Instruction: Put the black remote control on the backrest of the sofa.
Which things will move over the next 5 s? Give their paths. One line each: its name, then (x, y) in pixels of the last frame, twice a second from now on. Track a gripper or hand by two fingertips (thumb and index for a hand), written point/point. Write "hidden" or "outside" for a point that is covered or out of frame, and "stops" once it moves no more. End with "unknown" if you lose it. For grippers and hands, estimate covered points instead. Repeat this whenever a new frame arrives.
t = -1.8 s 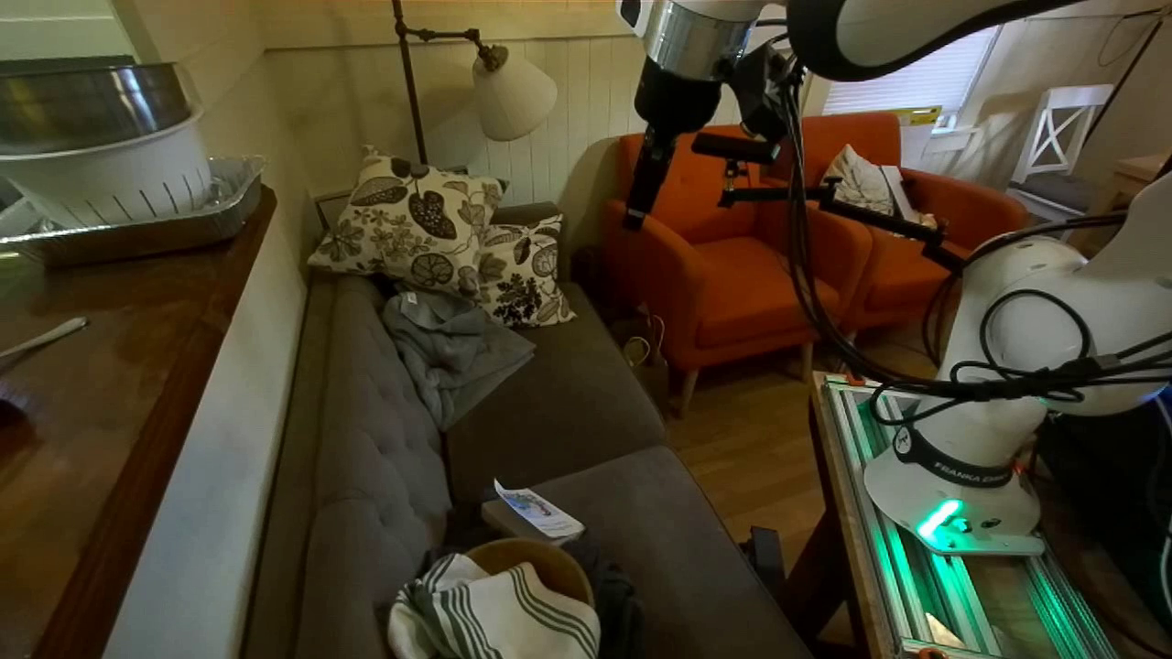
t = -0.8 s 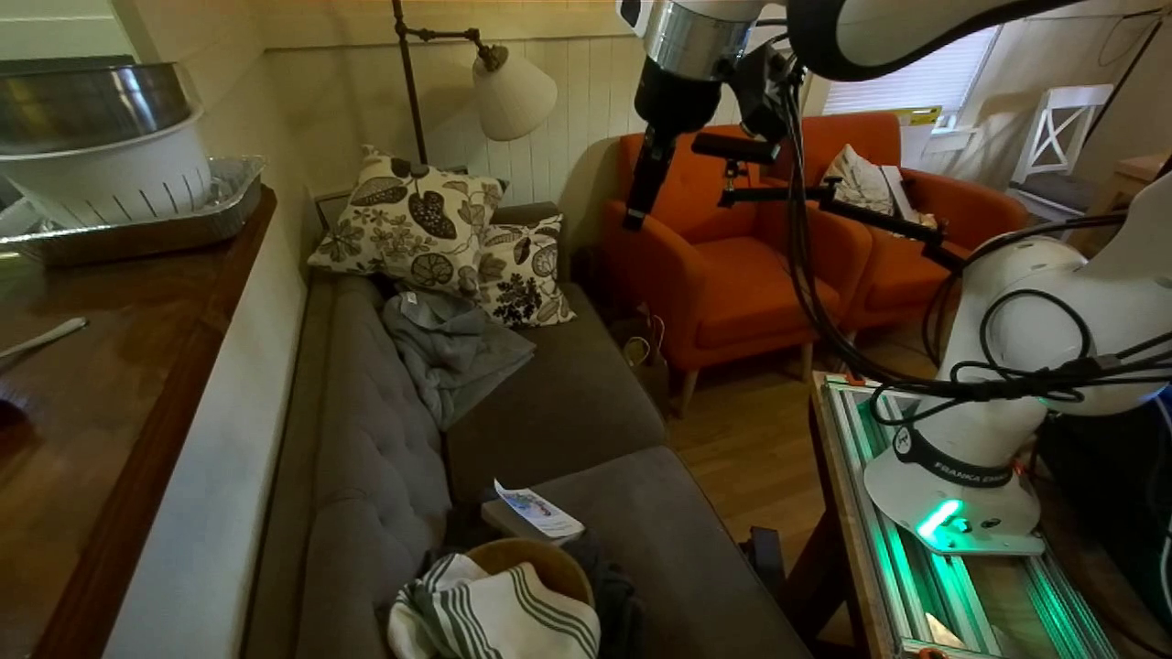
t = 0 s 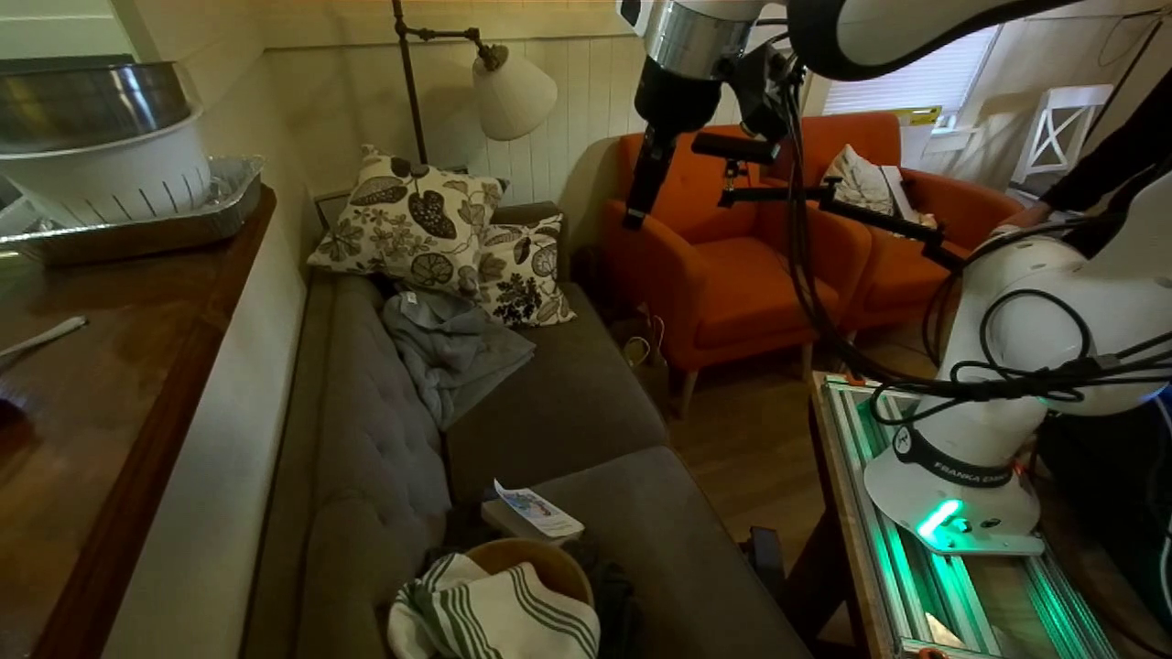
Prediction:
human hand: (1000, 225)/(991, 236) (1014, 202)/(1003, 215) (1029, 179)/(1015, 193) (996, 184)/(983, 201) (956, 195)/(945, 213) (1004, 141)/(988, 156) outside outside outside outside outside
gripper: (643, 181)/(629, 224) (643, 181)/(629, 224) (601, 192)/(577, 234) (493, 229)/(425, 257) (434, 250)/(356, 278) (383, 237)/(290, 264) (352, 257)/(232, 281) (182, 414)/outside outside outside outside

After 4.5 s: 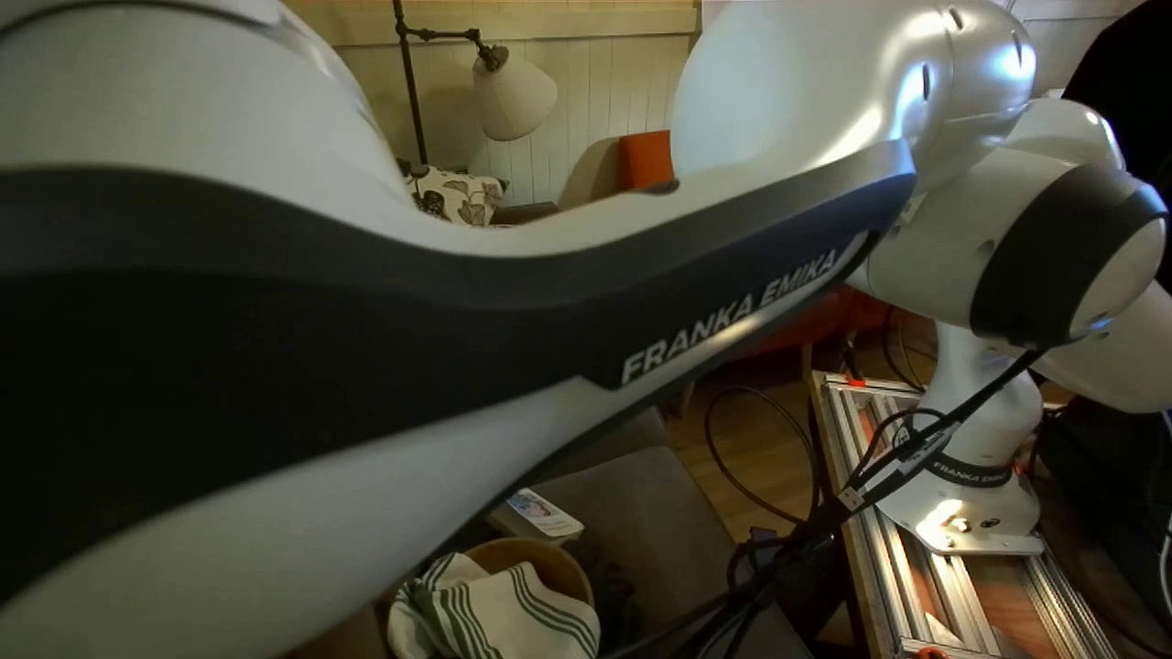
gripper: outside outside outside outside outside outside outside outside outside (1, 531)/outside outside

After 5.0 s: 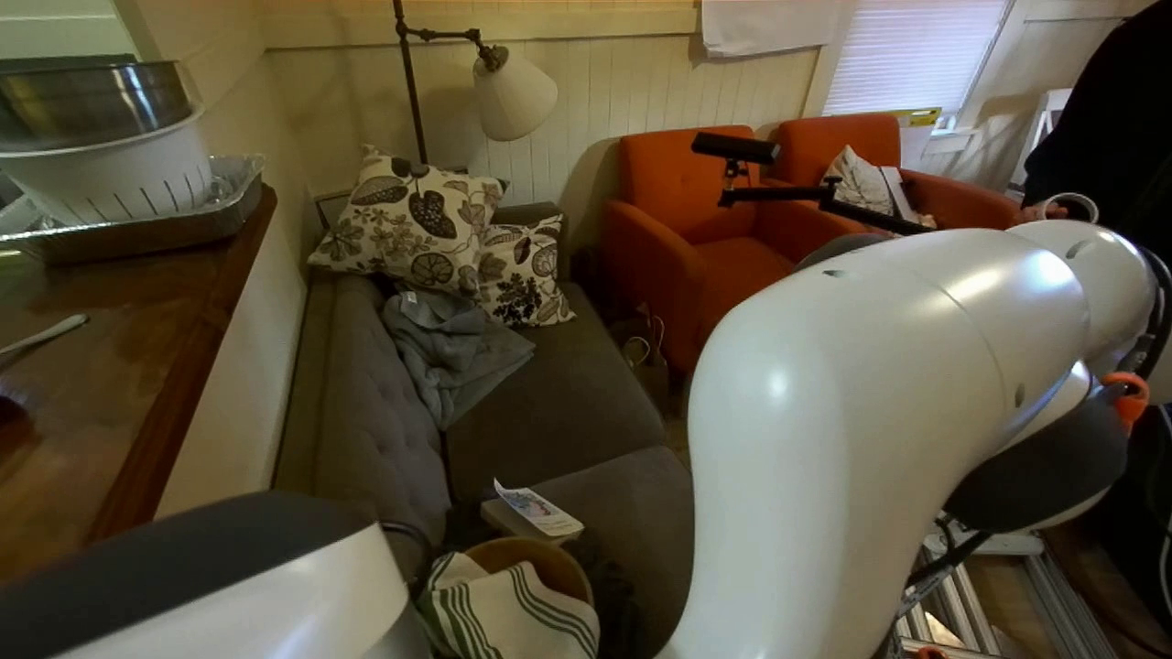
human hand: (1053, 207)/(1025, 220) (1027, 225)/(1001, 236) (1018, 216)/(991, 232) (1029, 172)/(1000, 190) (1038, 134)/(1009, 154) outside outside (1022, 179)/(1002, 192) (1031, 178)/(1007, 193) (1042, 177)/(1013, 194) (1050, 179)/(1016, 197)

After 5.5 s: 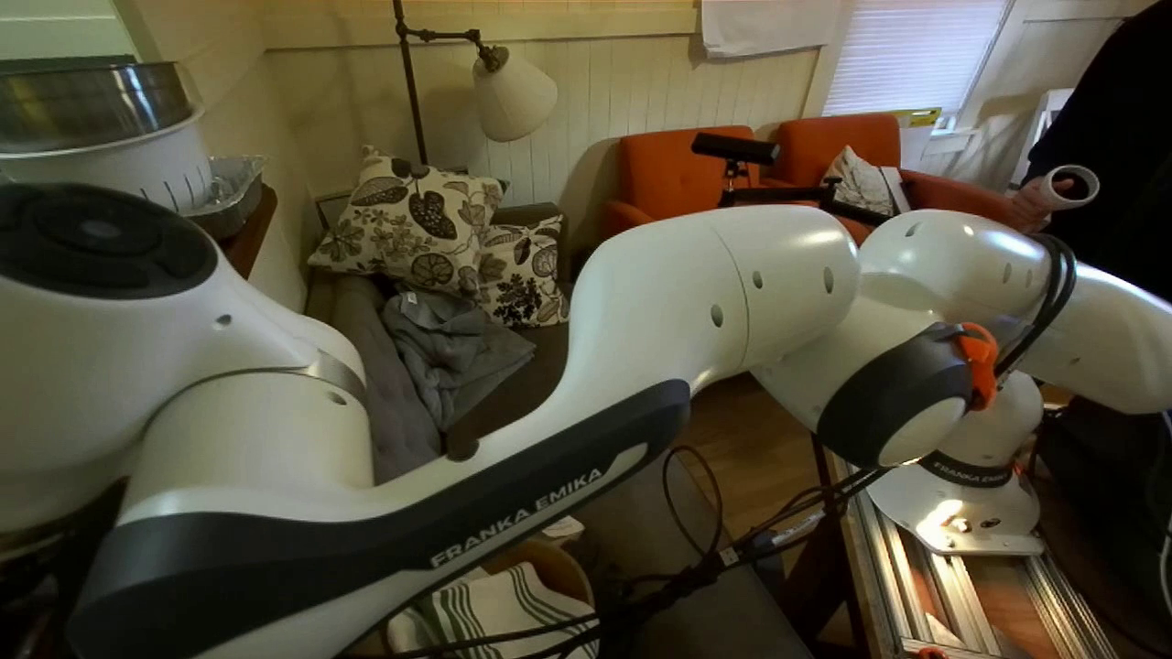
human hand: (1053, 185)/(1016, 203) (1071, 135)/(1040, 154) (1090, 86)/(1063, 106) (1102, 55)/(1079, 75) (1101, 62)/(1081, 81) (1097, 69)/(1079, 88) (1087, 80)/(1069, 100) (1078, 90)/(1059, 112) (1065, 113)/(1047, 135) (1052, 140)/(1035, 160) (1049, 123)/(1031, 142)
gripper: outside outside outside (56, 270)/outside (236, 291)/(166, 302) (372, 329)/(323, 336) (382, 349)/(334, 356) (388, 334)/(344, 343) (419, 275)/(383, 282) (424, 289)/(393, 298) (457, 297)/(433, 310)

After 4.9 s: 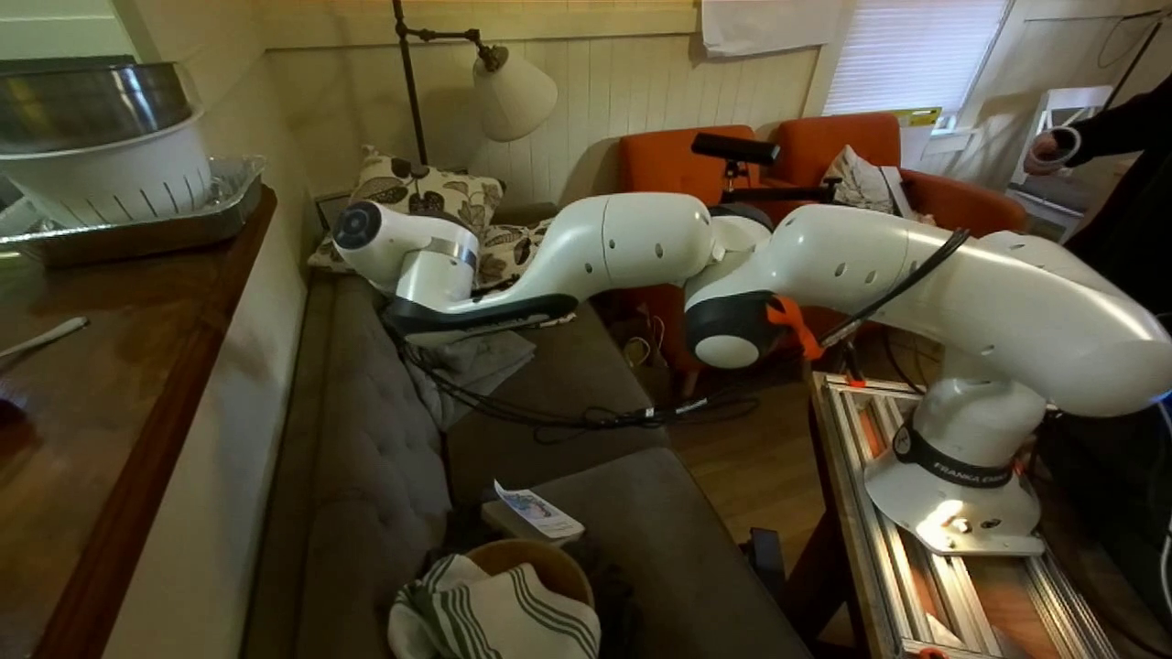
black remote control: hidden hidden hidden (364, 346) (374, 346) (363, 356) (352, 369) (344, 382) (342, 387) (331, 402) (330, 407)
human hand: (1049, 137)/(1031, 156) (1050, 88)/(1032, 108) (1060, 93)/(1046, 113) (1054, 111)/(1037, 134) (1058, 120)/(1039, 144) (1053, 135)/(1035, 157) (1047, 146)/(1030, 167) (1044, 154)/(1026, 174) (1056, 125)/(1036, 144) stops
gripper: (450, 301)/(424, 314) (462, 292)/(437, 306) (420, 309)/(394, 322) (396, 338)/(370, 349) (407, 354)/(382, 369) (392, 364)/(366, 382) (380, 377)/(356, 398) (379, 383)/(358, 404) (379, 388)/(359, 410) (366, 398)/(346, 421) (363, 408)/(343, 432)

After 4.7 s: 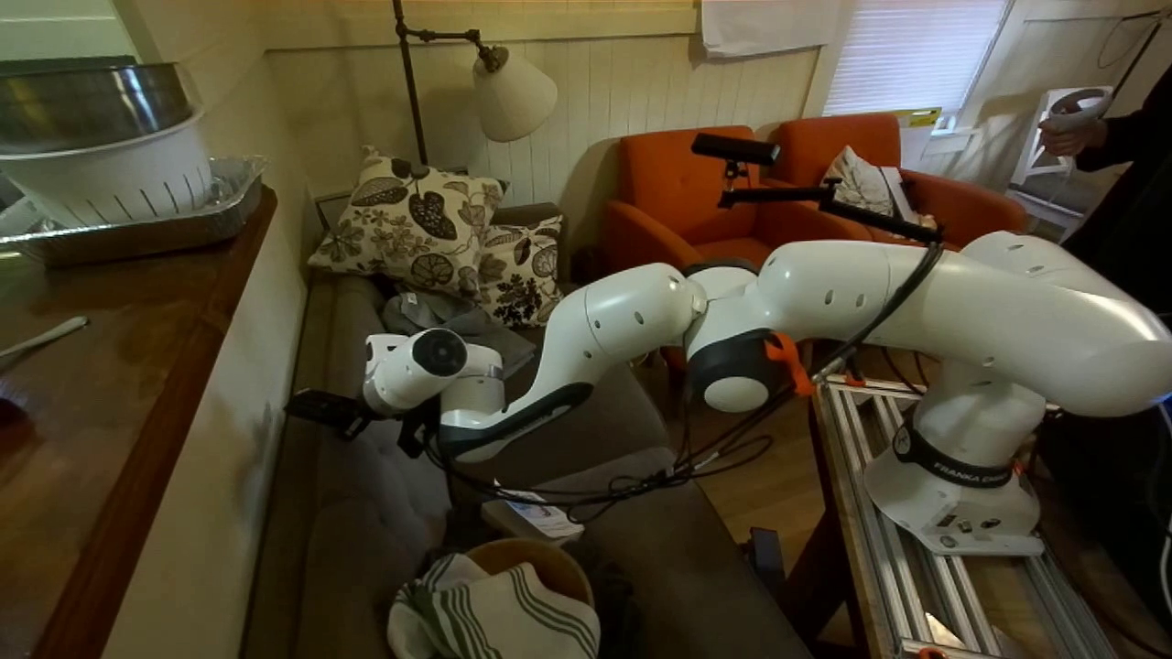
human hand: (1060, 117)/(1042, 137) (1061, 118)/(1043, 138) (1062, 119)/(1043, 139) (1062, 121)/(1044, 141) (1063, 128)/(1045, 148) (1064, 132)/(1046, 152) (1072, 122)/(1050, 141) (1090, 92)/(1070, 110) (1112, 59)/(1094, 76) (1131, 28)/(1114, 45) (1145, 5)/(1128, 22)
gripper: (362, 405)/(342, 429) (368, 402)/(349, 425) (376, 401)/(357, 424) (375, 401)/(356, 423) (368, 408)/(350, 432) (371, 406)/(347, 439) (375, 406)/(349, 444) (378, 406)/(352, 445) (382, 395)/(360, 434) (370, 389)/(349, 428) (380, 374)/(362, 413)

